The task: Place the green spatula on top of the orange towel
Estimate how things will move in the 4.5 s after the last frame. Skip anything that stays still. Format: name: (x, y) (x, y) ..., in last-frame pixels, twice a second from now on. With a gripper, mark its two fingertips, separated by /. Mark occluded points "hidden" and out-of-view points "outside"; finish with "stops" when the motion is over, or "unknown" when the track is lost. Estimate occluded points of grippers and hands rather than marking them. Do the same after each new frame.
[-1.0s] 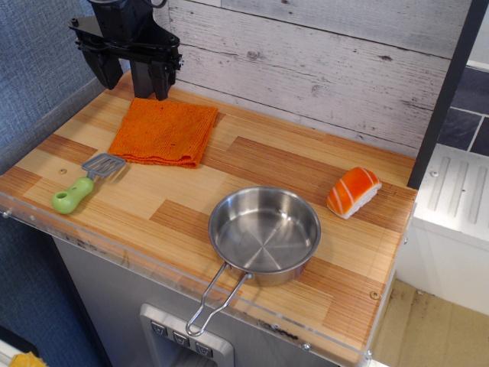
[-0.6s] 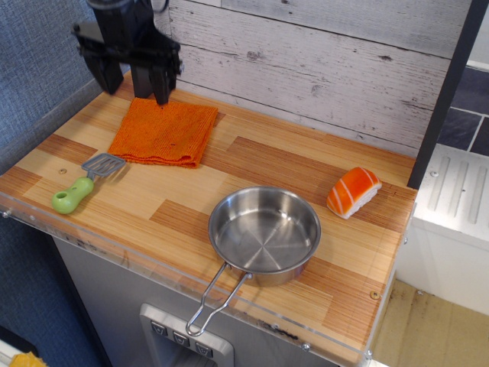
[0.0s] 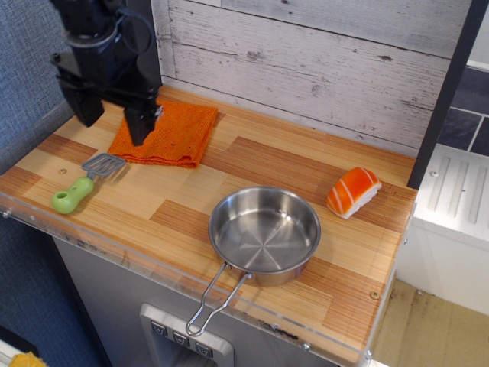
green-handled spatula: (87, 181) (87, 181) (79, 178) (68, 175) (62, 176) (70, 135) (112, 100) (136, 115) (147, 123) (141, 128)
black robot gripper: (89, 125)/(138, 145) (50, 174)/(94, 199) (41, 189)/(72, 206) (40, 193)/(61, 204) (34, 194)/(55, 206) (41, 152)/(65, 165) (87, 118)/(109, 127) (111, 131)/(134, 141) (122, 138)/(157, 151) (105, 122)/(149, 133)

